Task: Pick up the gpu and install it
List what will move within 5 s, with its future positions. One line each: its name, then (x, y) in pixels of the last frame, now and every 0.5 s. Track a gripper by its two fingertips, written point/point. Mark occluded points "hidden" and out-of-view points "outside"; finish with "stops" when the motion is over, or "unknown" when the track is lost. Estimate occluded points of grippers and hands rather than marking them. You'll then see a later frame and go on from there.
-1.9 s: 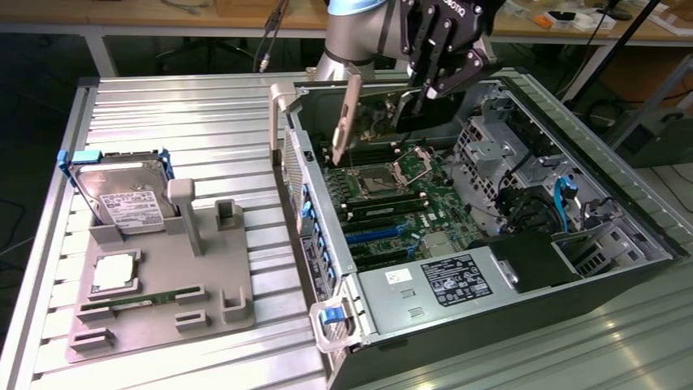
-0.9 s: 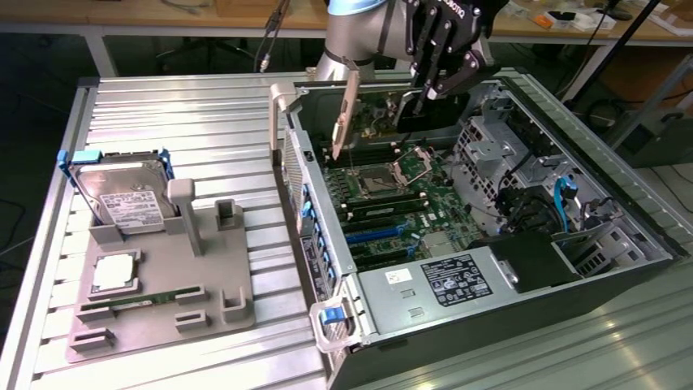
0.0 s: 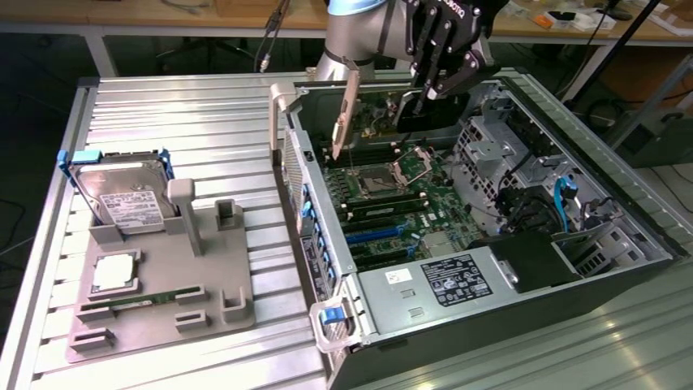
graphics card: (398, 112) (398, 113) (398, 116) (396, 120) (396, 123) (395, 125) (394, 128) stops
gripper: (414, 98)/(422, 108) (414, 98)/(421, 108) (413, 102)/(420, 112) (411, 107)/(418, 117) (409, 114)/(416, 124) (409, 115)/(415, 125) stops

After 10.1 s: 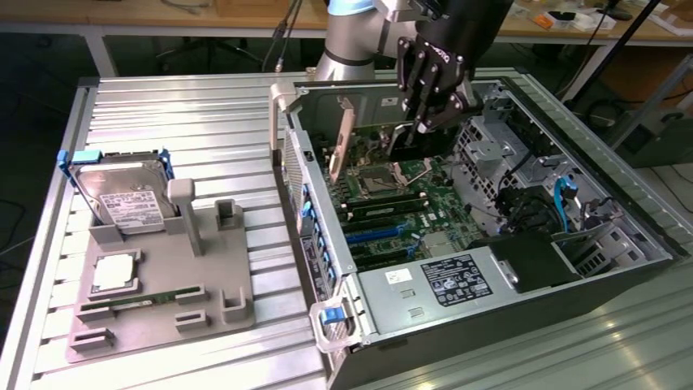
graphics card: (393, 143) (393, 144) (393, 144) (392, 146) (391, 149) (390, 154) (389, 159) (388, 164) (386, 168) (386, 173) (388, 178)
gripper: (406, 130)/(413, 139) (406, 131)/(413, 140) (406, 131)/(413, 140) (406, 132)/(412, 141) (405, 135)/(411, 144) (403, 139)/(410, 148) (401, 144)/(408, 154) (399, 150)/(406, 160) (398, 156)/(403, 165) (397, 161)/(402, 170) (399, 164)/(404, 174)

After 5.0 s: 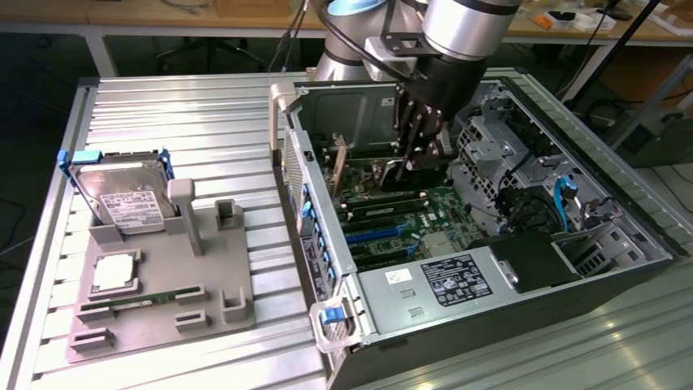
graphics card: (388, 178) (389, 183) (391, 188) (393, 193) (394, 197) (393, 200) (392, 202) (391, 205) (386, 206) stops
gripper: (399, 164)/(404, 174) (402, 170)/(407, 179) (402, 175)/(407, 185) (403, 180)/(407, 189) (403, 186)/(408, 196) (403, 189)/(408, 198) (403, 190)/(407, 199) (400, 193)/(404, 203) (395, 196)/(399, 206) stops

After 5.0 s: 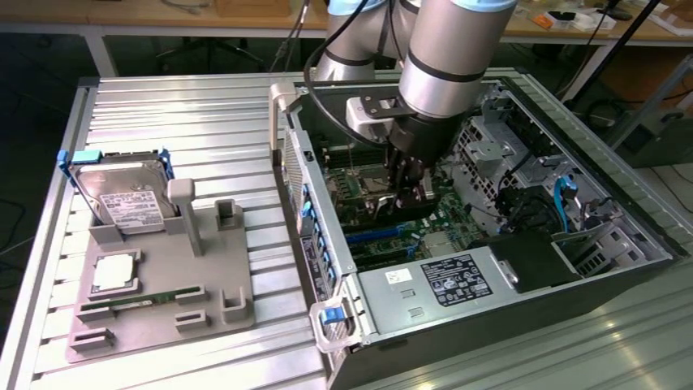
gripper: (392, 199)/(396, 209) (391, 200)/(395, 210) (391, 201)/(395, 210) (387, 203)/(391, 212) (385, 203)/(389, 213) (381, 204)/(385, 214) (382, 204)/(386, 214) (382, 206)/(386, 215) (382, 207)/(385, 217) stops

